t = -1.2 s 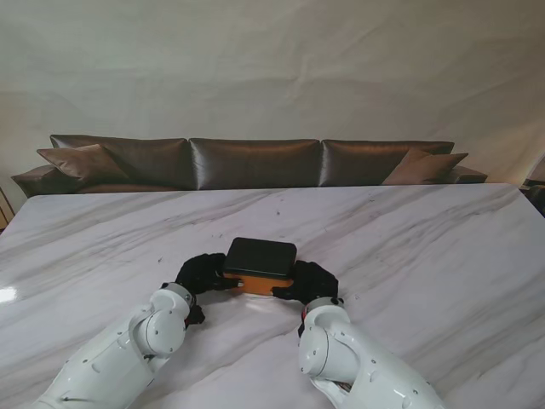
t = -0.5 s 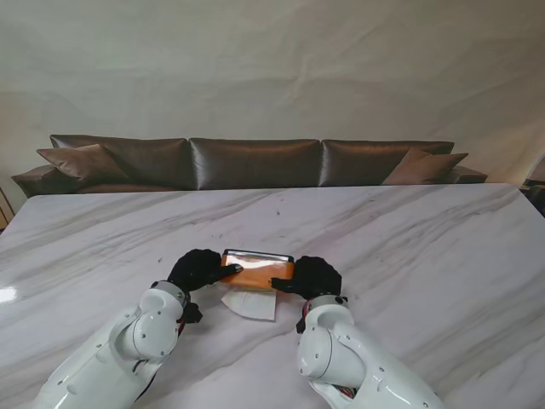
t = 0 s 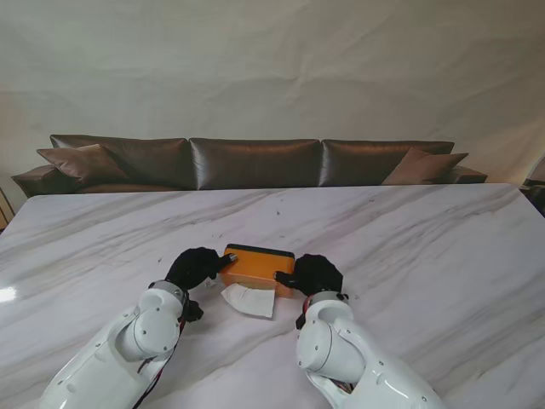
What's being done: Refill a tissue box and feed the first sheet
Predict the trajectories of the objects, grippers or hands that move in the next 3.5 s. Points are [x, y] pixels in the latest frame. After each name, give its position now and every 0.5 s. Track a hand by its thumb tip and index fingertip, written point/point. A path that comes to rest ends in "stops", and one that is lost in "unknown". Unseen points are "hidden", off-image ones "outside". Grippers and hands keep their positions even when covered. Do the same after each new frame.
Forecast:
left black-gloved robot hand: [235, 257]/[223, 267] [230, 264]/[224, 268] [224, 286]/[214, 264] [235, 284]/[223, 268] [233, 275]/[224, 268] [232, 265]/[226, 268] [226, 277]/[218, 259] [220, 290]/[211, 248]
right black-gloved robot hand: [275, 275]/[293, 269] [280, 266]/[297, 266] [285, 287]/[305, 271] [275, 288]/[294, 273] [276, 281]/[294, 271] [277, 273]/[294, 269] [286, 278]/[298, 258] [296, 283]/[303, 246]

